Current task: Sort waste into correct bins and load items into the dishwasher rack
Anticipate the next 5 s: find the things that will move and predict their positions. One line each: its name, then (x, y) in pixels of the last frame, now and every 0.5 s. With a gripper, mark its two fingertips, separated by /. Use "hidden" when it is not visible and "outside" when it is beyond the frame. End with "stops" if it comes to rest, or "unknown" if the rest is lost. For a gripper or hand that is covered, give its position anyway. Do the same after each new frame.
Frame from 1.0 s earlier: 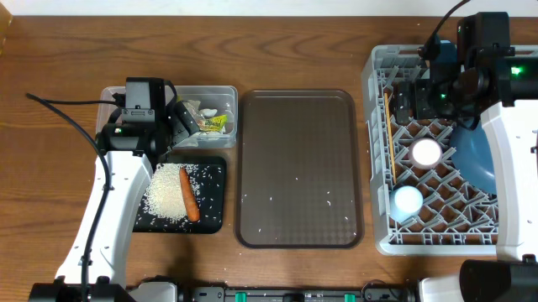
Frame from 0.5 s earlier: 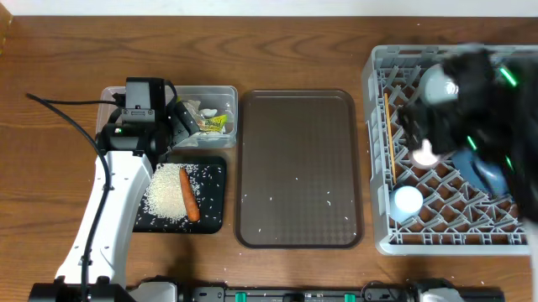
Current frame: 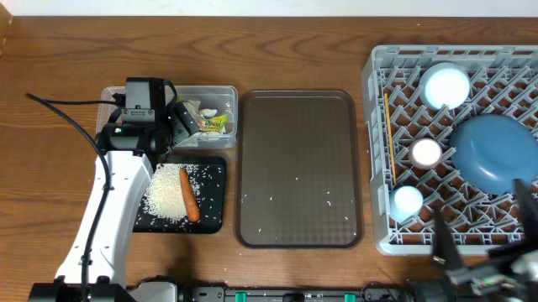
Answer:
robot's left gripper: (147, 142)/(184, 120) (147, 142)/(184, 120) (147, 142)/(184, 120) (147, 142)/(184, 120) (147, 142)/(184, 120) (108, 141)/(151, 115) (104, 218)/(148, 202) (132, 170)/(169, 160) (154, 175)/(191, 166) (157, 174)/(197, 169) (158, 174)/(197, 169)
robot's right gripper: (435, 202)/(511, 177) (389, 170)/(439, 159) (380, 173)/(424, 168) stops

